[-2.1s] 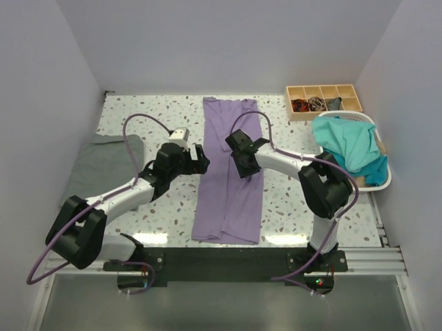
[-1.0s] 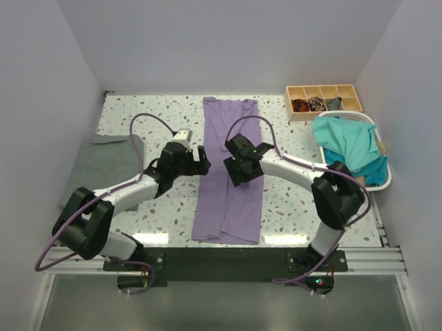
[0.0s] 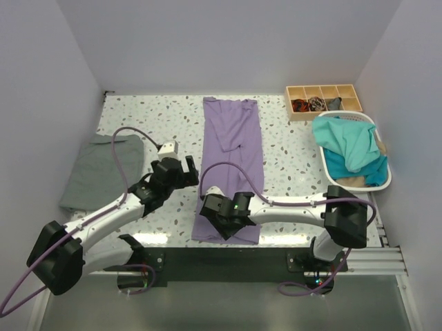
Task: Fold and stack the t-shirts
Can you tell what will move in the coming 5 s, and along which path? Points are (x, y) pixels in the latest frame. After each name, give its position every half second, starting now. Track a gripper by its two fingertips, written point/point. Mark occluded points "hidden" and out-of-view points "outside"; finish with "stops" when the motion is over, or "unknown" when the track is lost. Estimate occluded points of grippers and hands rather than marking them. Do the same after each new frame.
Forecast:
robot's left gripper: (174, 175)/(197, 172) (163, 178)/(186, 173) (162, 178)/(186, 173) (162, 179)/(186, 173) (164, 179)/(187, 174) (171, 187)/(194, 185) (186, 213)/(203, 212) (189, 223)/(204, 222) (199, 235)/(216, 237) (197, 238)/(210, 238) (199, 239)/(199, 239)
robot's right gripper: (226, 233)/(235, 224) (224, 237)/(232, 230) (228, 231)/(229, 230) (233, 231)/(233, 231) (234, 248)/(244, 235) (254, 220)/(273, 213) (254, 238)/(271, 235) (253, 235)/(267, 235) (250, 234)/(261, 234) (255, 236)/(258, 236) (259, 236)/(259, 236)

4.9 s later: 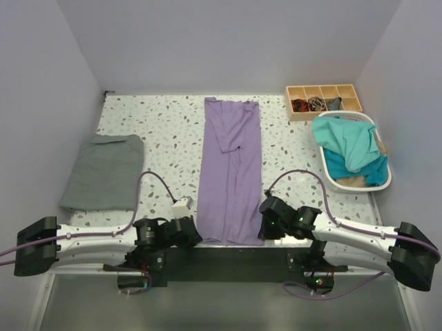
purple t-shirt: (230, 173) (231, 174) (231, 162) (231, 156) (231, 151) stops
robot's left gripper: (199, 239)/(200, 239) (201, 240)/(201, 240) (196, 208)/(196, 208) (204, 177)/(204, 177) (205, 163)/(205, 163) (204, 158)/(204, 158) (190, 150)/(212, 150) (197, 154)/(218, 156) (206, 162)/(225, 164) (210, 152)/(229, 154) (203, 137)/(223, 139)
robot's right gripper: (259, 236)/(259, 236) (261, 229)/(261, 229) (256, 209)/(256, 209) (255, 183)/(255, 183) (255, 169)/(255, 169) (254, 160)/(254, 160) (252, 153)/(270, 149) (241, 168)/(251, 167) (240, 173)/(250, 172) (241, 162)/(252, 160) (245, 150)/(256, 150)

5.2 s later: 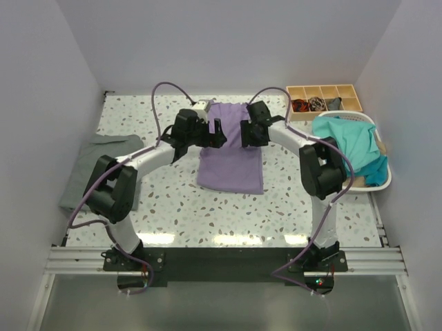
robot's left gripper: (206, 136)/(225, 139) (208, 157)/(225, 160) (206, 146)/(224, 149) (185, 147)/(207, 149) (189, 182)/(208, 184) (195, 180)/(211, 181) (204, 180)/(208, 180) (200, 187)/(204, 187) (188, 184)/(207, 186) (195, 179)/(212, 181) (199, 183)/(213, 184)
robot's right gripper: (244, 146)/(255, 145) (244, 144)/(257, 144) (245, 174)/(257, 174) (251, 170)/(264, 169) (255, 186)/(268, 186) (253, 184)/(264, 184) (256, 184)/(256, 184) (257, 183)/(258, 183) (256, 181)/(268, 181) (252, 179)/(263, 182) (251, 182)/(259, 185)

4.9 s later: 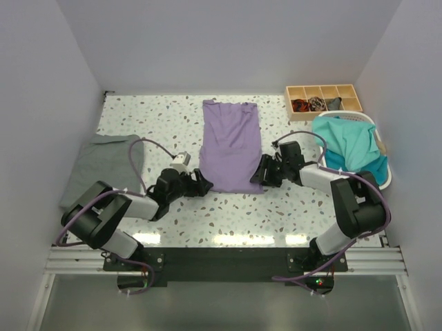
purple t-shirt: (231, 148) (231, 150) (233, 159) (236, 171) (236, 171) (236, 170) (236, 162) (234, 154) (232, 148) (232, 141) (234, 135)
robot's left gripper: (198, 183)/(213, 184) (207, 186)/(210, 186) (211, 202)/(212, 202) (204, 212)/(217, 214) (210, 211)/(216, 212) (214, 211)/(215, 211) (210, 198)/(210, 198) (205, 172)/(205, 172) (209, 145)/(209, 145) (211, 125)/(212, 126) (210, 116)/(214, 117)
robot's right gripper: (250, 181)/(260, 184) (255, 187)/(255, 187) (262, 200)/(263, 200) (268, 212)/(278, 215) (263, 211)/(272, 214) (265, 213)/(265, 213) (267, 188)/(267, 188) (261, 169)/(261, 169) (254, 149)/(254, 149) (251, 129)/(251, 129) (258, 126)/(258, 126)

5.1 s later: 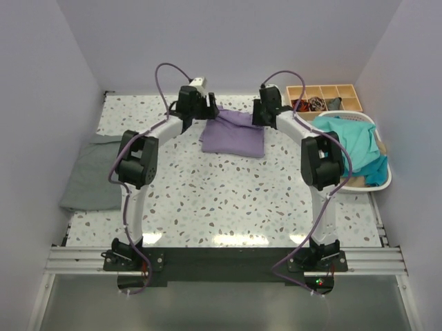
purple t-shirt: (234, 134) (233, 133) (233, 133) (234, 133) (235, 132) (235, 132) (235, 132) (237, 133) (240, 142) (238, 159) (238, 161)
robot's left gripper: (204, 111)/(218, 111) (201, 105)/(217, 106) (216, 110)/(228, 112) (218, 109)/(231, 111) (203, 109)/(219, 112) (197, 122)/(213, 124) (201, 130)/(216, 131) (213, 135)/(225, 136) (219, 152)/(223, 152) (207, 166)/(223, 169) (198, 155)/(217, 158)
robot's right gripper: (256, 121)/(265, 122) (247, 111)/(260, 112) (237, 120)/(248, 120) (240, 119)/(251, 120) (245, 113)/(258, 113) (253, 114)/(267, 113) (254, 125)/(268, 125) (252, 135)/(265, 137) (253, 144)/(263, 146) (257, 165)/(271, 166) (262, 156)/(282, 156)

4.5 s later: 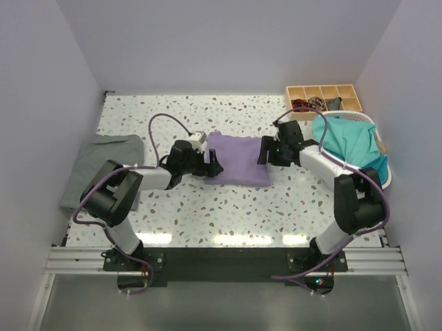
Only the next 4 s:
purple t-shirt: (238, 161) (238, 161) (238, 161) (237, 158) (223, 137) (193, 110) (151, 105) (137, 109) (131, 110)
robot's left gripper: (205, 165)/(222, 169) (199, 151)/(218, 154) (208, 157)/(225, 160) (218, 157)/(229, 159) (238, 155)/(239, 155) (185, 96)/(186, 96) (137, 101)/(138, 102) (115, 101)/(116, 101) (99, 106)/(119, 106)
robot's right gripper: (258, 162)/(273, 164) (263, 156)/(282, 157) (264, 158)/(284, 158) (263, 159)/(283, 159) (263, 160)/(283, 160) (261, 164)/(280, 164) (258, 166)/(276, 166) (254, 167)/(273, 167) (252, 166)/(270, 167)

